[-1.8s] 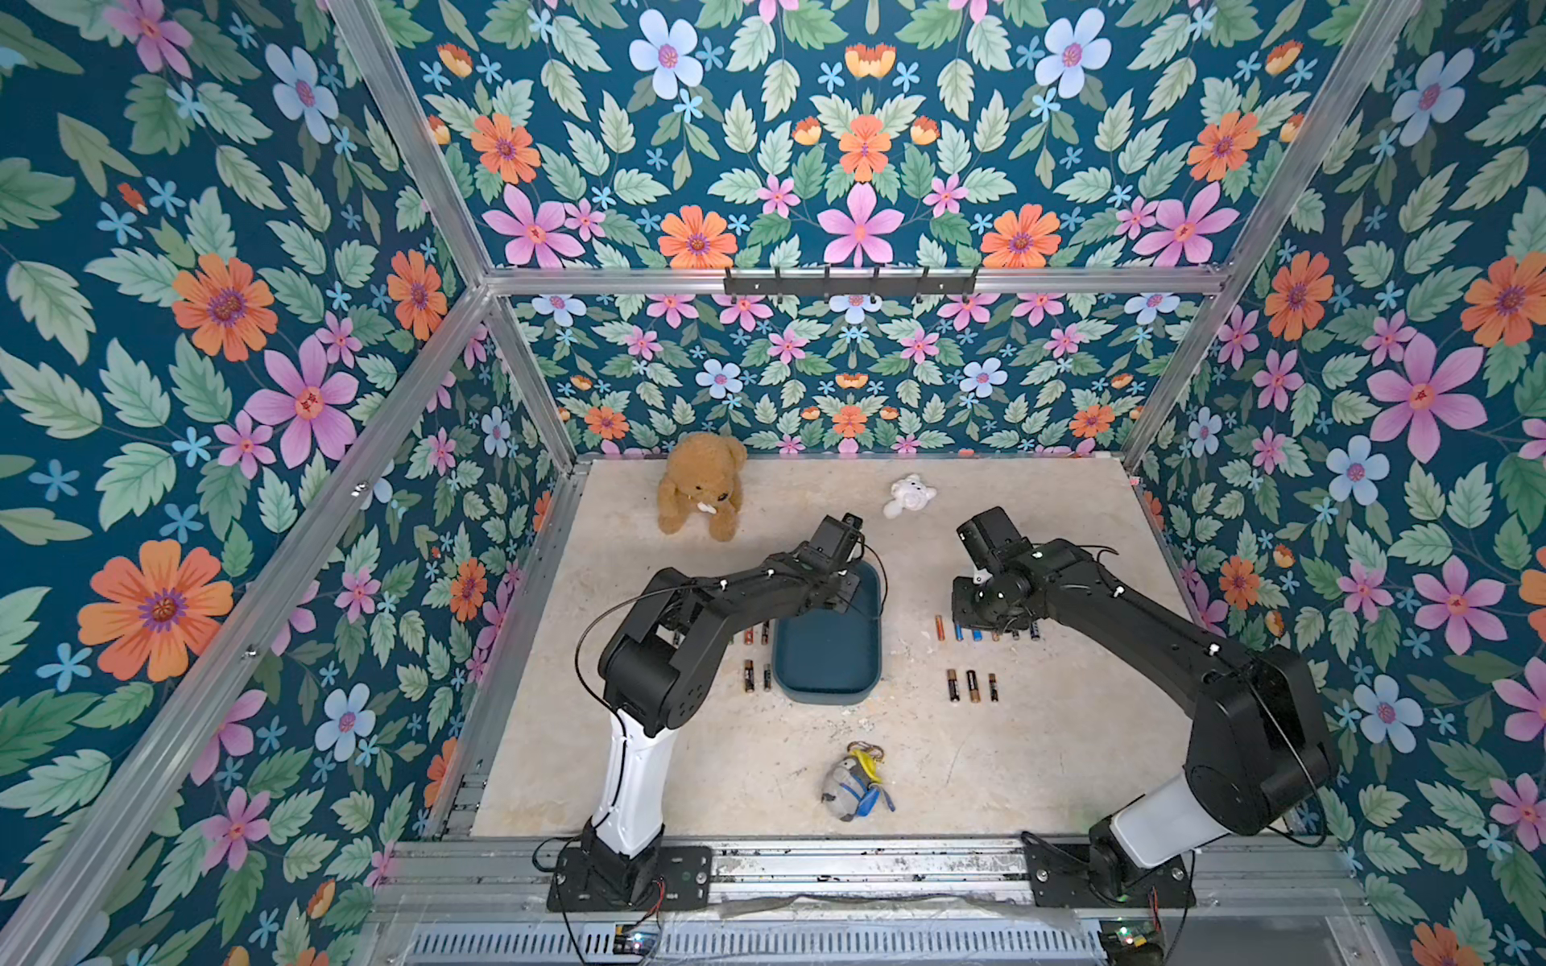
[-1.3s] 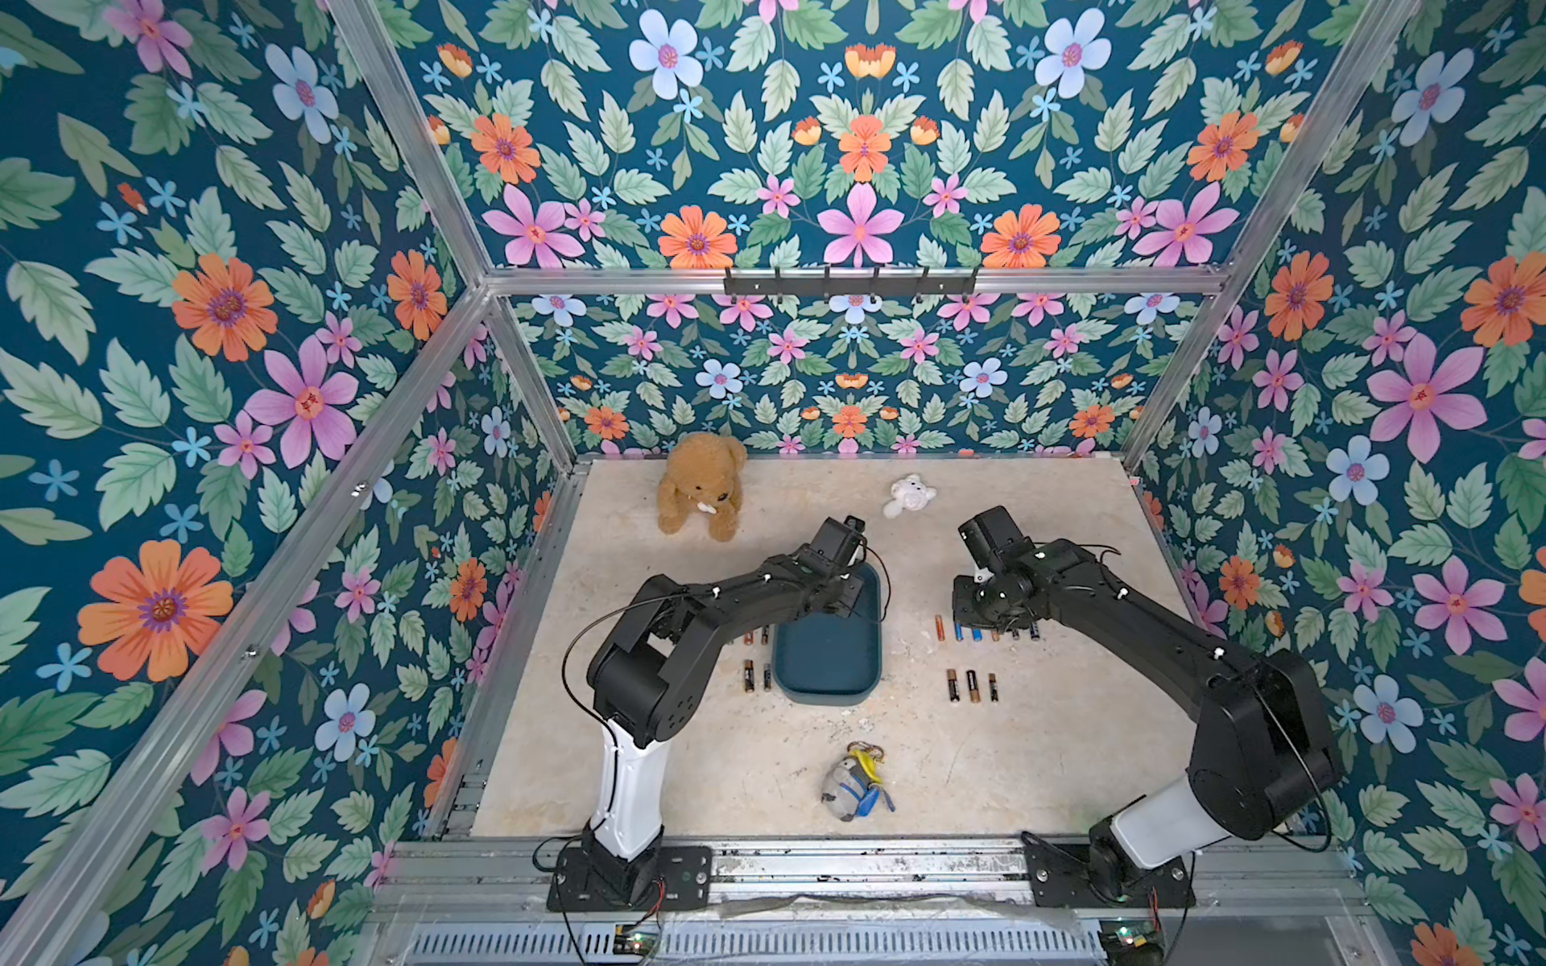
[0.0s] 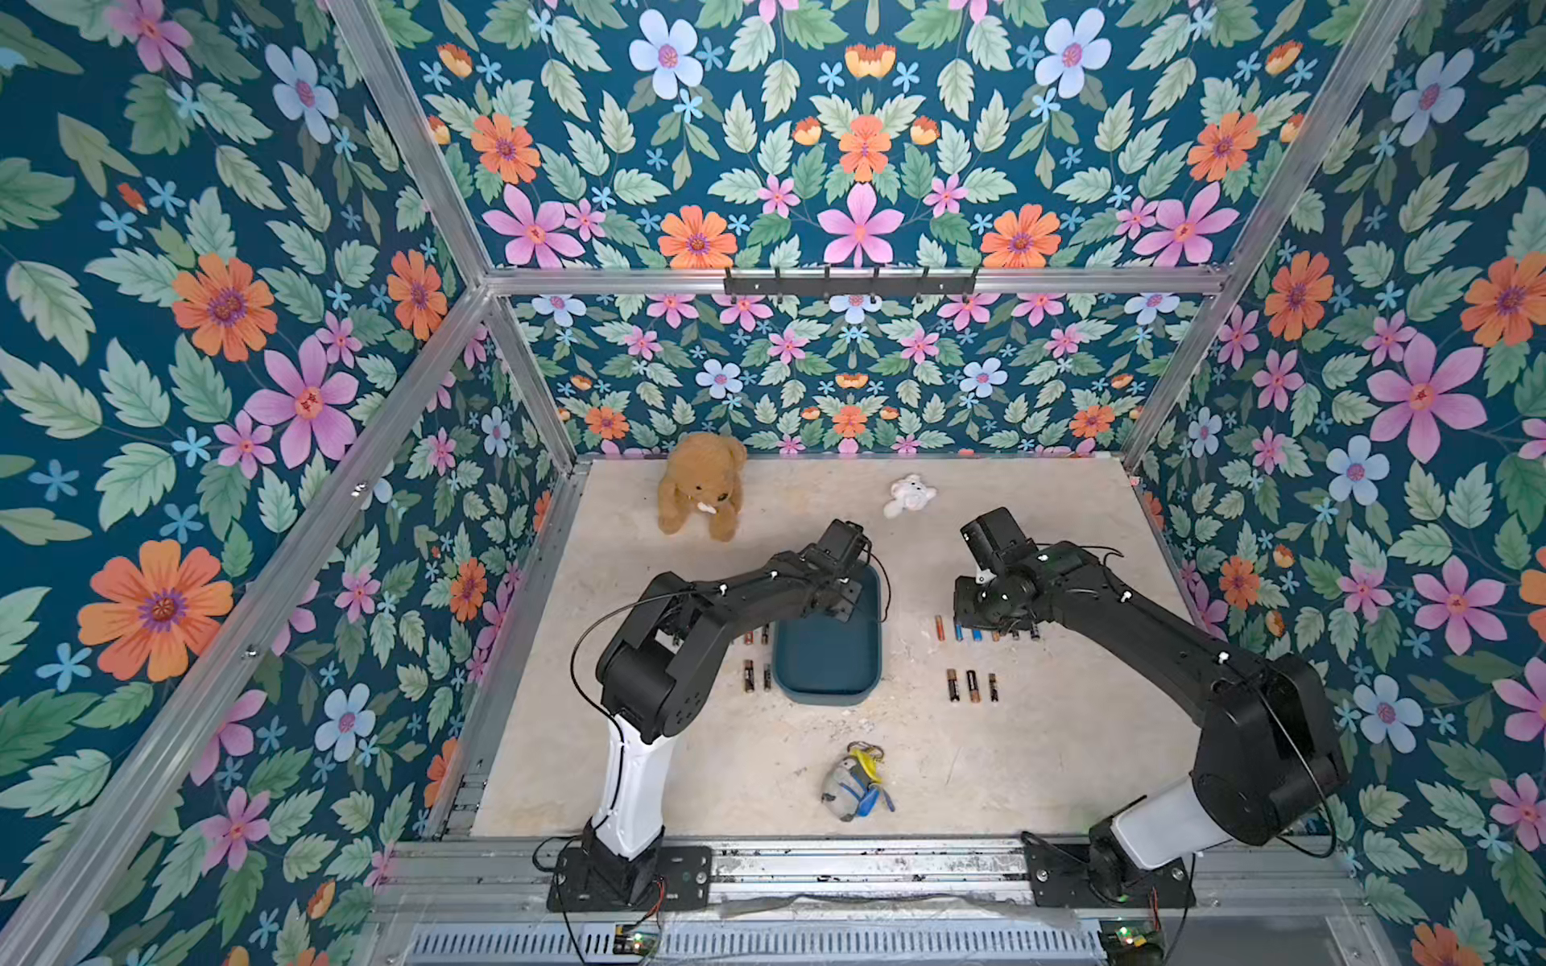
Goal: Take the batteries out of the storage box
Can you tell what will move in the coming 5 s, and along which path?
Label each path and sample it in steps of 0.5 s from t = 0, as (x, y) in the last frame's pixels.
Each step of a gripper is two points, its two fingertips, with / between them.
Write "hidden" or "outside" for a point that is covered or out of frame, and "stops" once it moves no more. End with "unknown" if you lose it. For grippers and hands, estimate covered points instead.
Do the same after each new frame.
right gripper: (966, 623)/(978, 618) (966, 623)/(978, 618) (966, 623)/(978, 618) (968, 625)/(980, 620) (977, 627)/(989, 622) (988, 629)/(1000, 624) (994, 632)/(1006, 627) (1000, 633)/(1012, 628) stops

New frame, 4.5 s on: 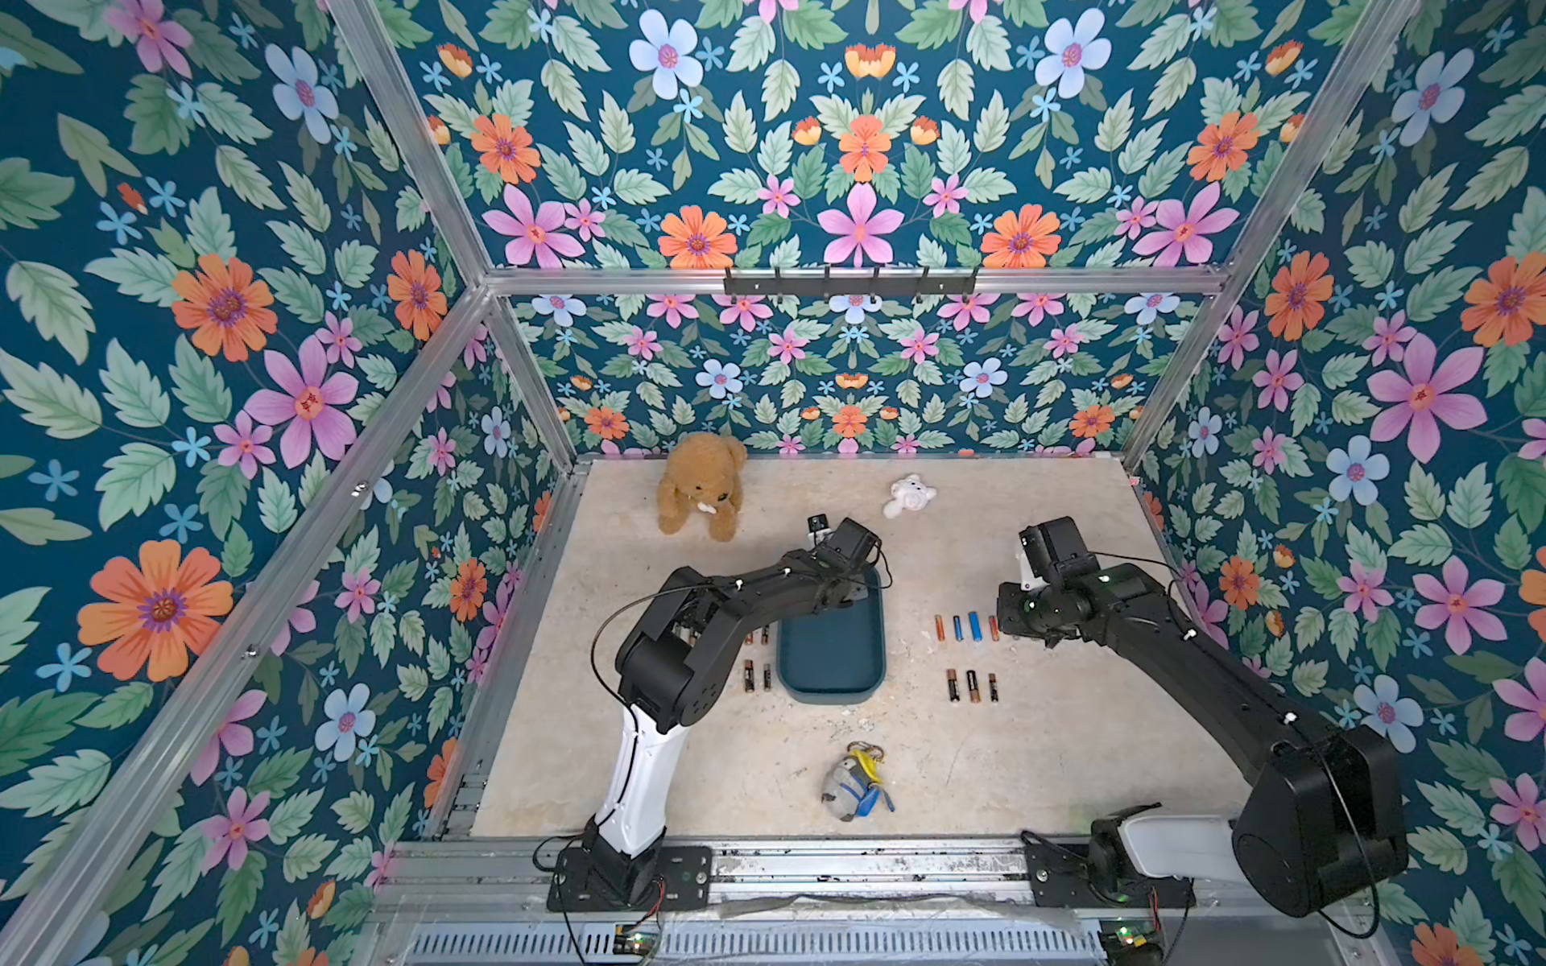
left gripper: (841, 599)/(853, 606) (843, 605)/(855, 610) (838, 609)/(852, 614) (836, 621)/(850, 626) (836, 627)/(850, 632) (842, 632)/(855, 637) (843, 633)/(853, 638) (844, 633)/(854, 638) (846, 630)/(856, 635) (822, 621)/(832, 625) (757, 641)/(767, 645)

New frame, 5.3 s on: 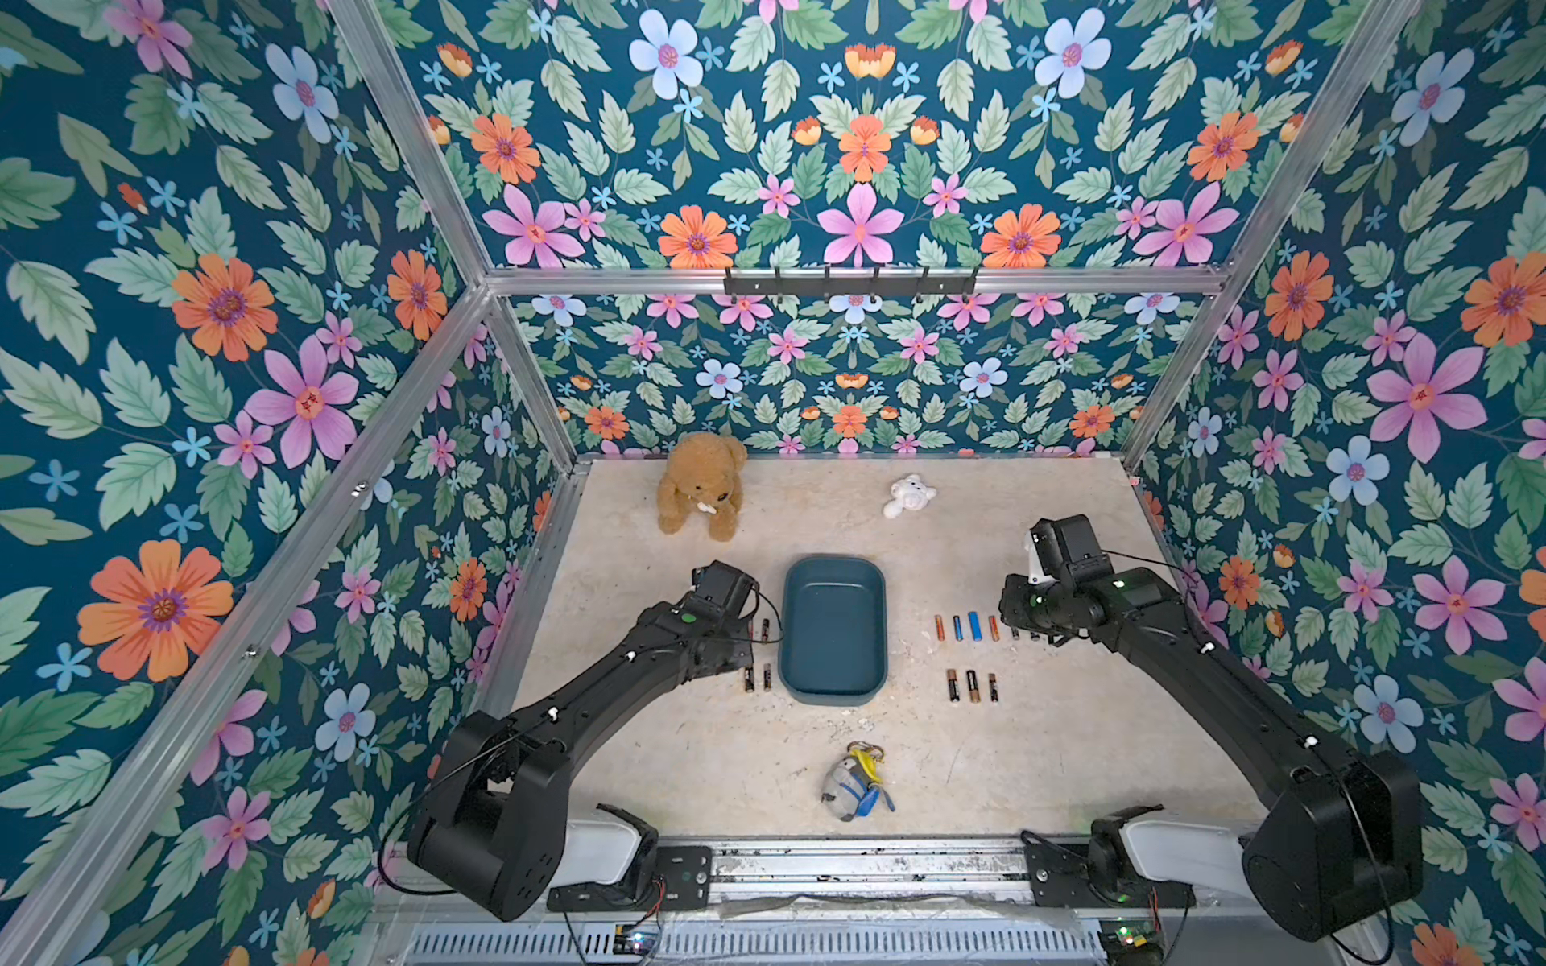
left gripper: (722, 664)/(732, 667) (725, 676)/(734, 679) (725, 676)/(734, 679) (725, 676)/(734, 679) (724, 676)/(736, 679) (723, 669)/(738, 672) (706, 638)/(731, 638) (659, 608)/(708, 603) (605, 602)/(678, 592) (597, 595)/(670, 583) (597, 590)/(667, 578)
right gripper: (1012, 623)/(1024, 618) (1010, 623)/(1022, 618) (1010, 623)/(1022, 618) (1010, 623)/(1022, 618) (1010, 623)/(1022, 618) (1010, 623)/(1022, 618) (1006, 612)/(1021, 597) (1030, 595)/(1063, 584) (1088, 585)/(1156, 609) stops

